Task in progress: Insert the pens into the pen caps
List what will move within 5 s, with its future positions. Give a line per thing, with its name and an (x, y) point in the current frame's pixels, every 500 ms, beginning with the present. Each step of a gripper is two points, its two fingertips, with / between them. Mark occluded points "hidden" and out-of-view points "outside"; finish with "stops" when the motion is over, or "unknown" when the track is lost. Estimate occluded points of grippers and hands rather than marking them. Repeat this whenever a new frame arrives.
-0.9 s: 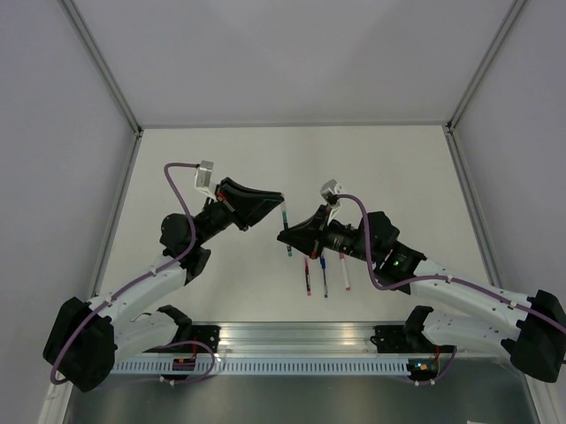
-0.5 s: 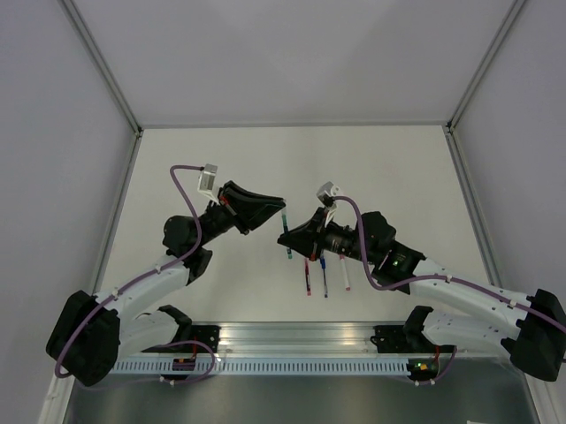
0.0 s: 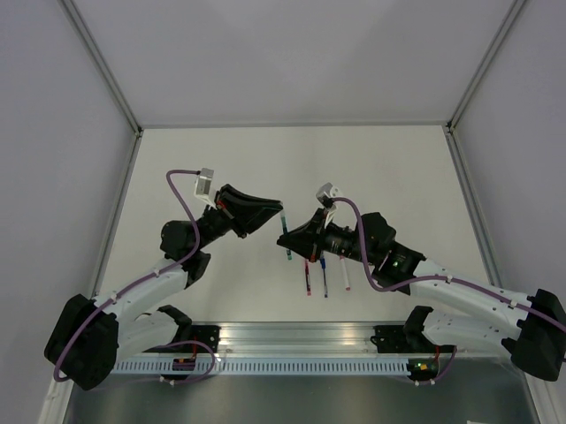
green pen: (286, 233) (287, 226) (286, 230) (286, 231) (286, 233) (285, 235) (284, 235) (277, 228) (276, 227) (286, 209) (287, 231)
clear pen cap: (282, 209) (284, 201) (281, 204) (281, 206) (281, 209) (280, 211) (276, 211) (269, 206) (267, 205) (283, 185) hidden
robot's left gripper: (282, 203)/(282, 205) (282, 205)/(282, 222) (284, 194)/(288, 213) (284, 201)/(290, 215) (285, 202)/(288, 213) (287, 209)/(287, 210) (283, 210)/(283, 211) (275, 203)/(275, 204) (273, 204)/(273, 207) (282, 206)/(282, 227) (243, 216)/(265, 218)
robot's right gripper: (280, 237)/(280, 237) (280, 230)/(280, 230) (280, 235)/(280, 235) (280, 235)/(280, 235) (280, 238)/(280, 238) (279, 240)/(279, 240) (278, 238)/(278, 238) (272, 230)/(272, 230) (270, 231)/(270, 231) (281, 210)/(281, 210) (301, 257)/(301, 257)

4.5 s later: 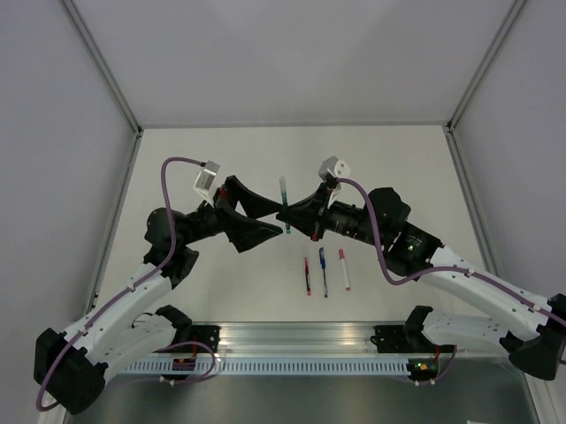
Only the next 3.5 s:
green pen: (286, 208) (287, 230) (289, 252) (290, 274) stops
clear pen cap: (283, 185) hidden hidden hidden hidden hidden (286, 256) (286, 256)
robot's left gripper: (283, 206)/(282, 227) (246, 212)/(268, 215) (210, 222)/(235, 218) (206, 226)/(232, 220) (203, 225)/(229, 219) (209, 225)/(235, 221) (243, 230)/(265, 236) (254, 229)/(271, 242)
robot's right gripper: (279, 211)/(279, 211) (301, 253)/(301, 253) (293, 272)/(293, 272) (290, 276)/(290, 276) (289, 276)/(294, 276) (289, 261)/(305, 260) (298, 229)/(327, 224) (317, 222)/(343, 220)

